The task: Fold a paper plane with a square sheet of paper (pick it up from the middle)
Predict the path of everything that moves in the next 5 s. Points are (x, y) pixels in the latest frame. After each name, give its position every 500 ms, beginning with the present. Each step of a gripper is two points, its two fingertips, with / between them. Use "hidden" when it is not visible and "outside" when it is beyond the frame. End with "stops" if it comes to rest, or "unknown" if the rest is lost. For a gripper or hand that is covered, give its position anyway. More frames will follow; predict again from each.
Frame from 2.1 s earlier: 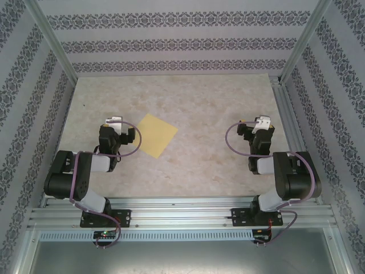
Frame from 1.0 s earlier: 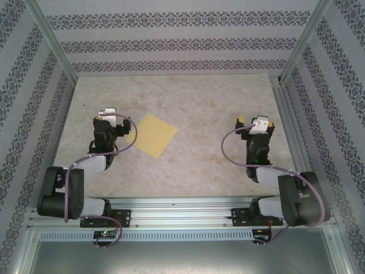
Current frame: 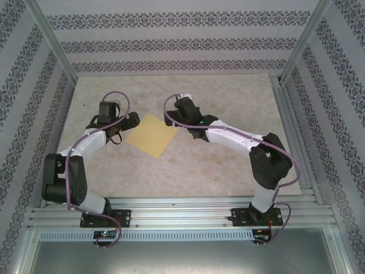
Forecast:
yellow square paper sheet: (152, 135) (152, 135) (152, 135) (175, 143) (188, 147) (188, 147) (188, 147) (185, 146) (177, 142) (175, 140) (179, 142)
robot's left gripper: (118, 125)/(135, 119) (112, 133)/(129, 124) (109, 137)/(125, 127) (109, 139)/(125, 128) (111, 139)/(127, 129) (111, 139)/(128, 129) (112, 139)/(128, 129) (113, 139)/(129, 129) (121, 140)/(136, 131) (150, 142)/(160, 137) (173, 139)/(175, 139)
robot's right gripper: (169, 115)/(189, 113) (153, 126)/(169, 122) (157, 132)/(172, 127) (184, 141)/(200, 138) (188, 139)/(206, 138) (181, 145)/(198, 142) (180, 148)/(196, 145) (182, 147)/(194, 145) (172, 134)/(176, 136) (175, 136)/(180, 138) (180, 138)/(184, 141)

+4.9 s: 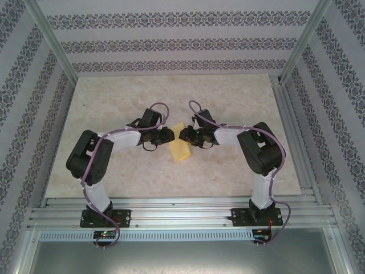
robot's right gripper: (180, 138)/(184, 141) (180, 138)/(188, 141) (180, 139)/(190, 140) (184, 142)/(191, 142) (186, 141)/(192, 142) (187, 141)/(192, 142) (187, 141)/(192, 142) (187, 141)/(192, 142) (187, 141)/(192, 142) (189, 133)/(196, 135) (184, 139)/(186, 139)

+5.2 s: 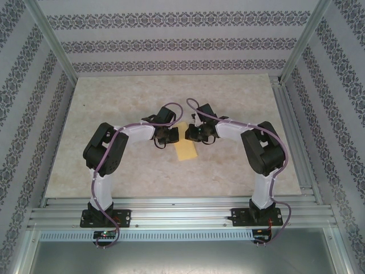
robot's right gripper: (186, 138)/(187, 139) (191, 139)/(192, 140) (189, 143)/(190, 144) (193, 149)/(194, 149) (195, 155)/(196, 156) (193, 147)/(195, 148) (185, 133)/(186, 134) (187, 133)/(189, 134) (184, 124)/(185, 124) (184, 126)/(185, 127) (187, 118)/(189, 119)

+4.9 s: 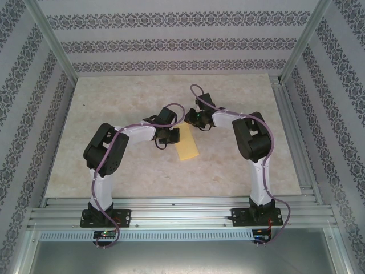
robot's left gripper: (176, 142)/(177, 142) (176, 141)/(177, 141) (176, 141)/(177, 141) (183, 132)/(186, 131) (189, 130)/(190, 130) stops
robot's right gripper: (186, 121)/(188, 122) (189, 127)/(190, 127) (188, 139)/(189, 139) (190, 141)/(190, 141) (189, 140)/(190, 141) (189, 140)/(190, 141) (190, 135)/(191, 136) (190, 140)/(191, 140) (192, 148)/(193, 149) (196, 156)/(198, 157) (191, 138)/(193, 139)

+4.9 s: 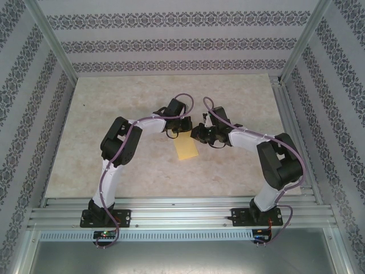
yellow square paper sheet: (184, 141) (183, 141) (180, 146) (179, 148) (179, 148) (179, 148) (179, 148) (178, 148) stops
robot's left gripper: (190, 128)/(190, 128) (172, 123)/(179, 121) (148, 135)/(160, 131) (142, 146)/(155, 141) (147, 149)/(160, 143) (155, 155)/(167, 151) (158, 158)/(169, 154) (163, 163)/(174, 158) (165, 167)/(176, 162) (166, 166)/(176, 162) (170, 160)/(177, 157)
robot's right gripper: (190, 136)/(192, 137) (187, 147)/(189, 147) (177, 157)/(179, 157) (173, 144)/(179, 146) (184, 143)/(189, 144) (183, 139)/(189, 141) (180, 140)/(186, 141) stops

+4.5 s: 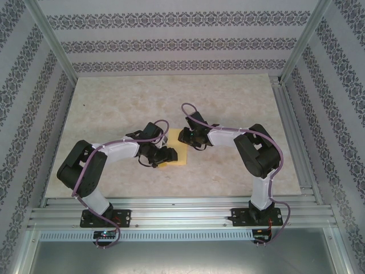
robot's left gripper: (166, 166)/(176, 162) (170, 160)/(177, 157) (170, 160)/(173, 159) (171, 158)/(177, 156) (175, 153)/(184, 149) (177, 151)/(186, 147) (178, 148)/(184, 145) (177, 149)/(183, 146) stops
robot's right gripper: (181, 140)/(185, 142) (180, 139)/(184, 141) (180, 140)/(183, 142) (180, 147)/(183, 148) (180, 146)/(183, 148) (182, 145)/(184, 146) (185, 141)/(187, 144) (190, 143)/(195, 146) (186, 144)/(189, 146) (186, 144)/(187, 144) (184, 143)/(186, 144)

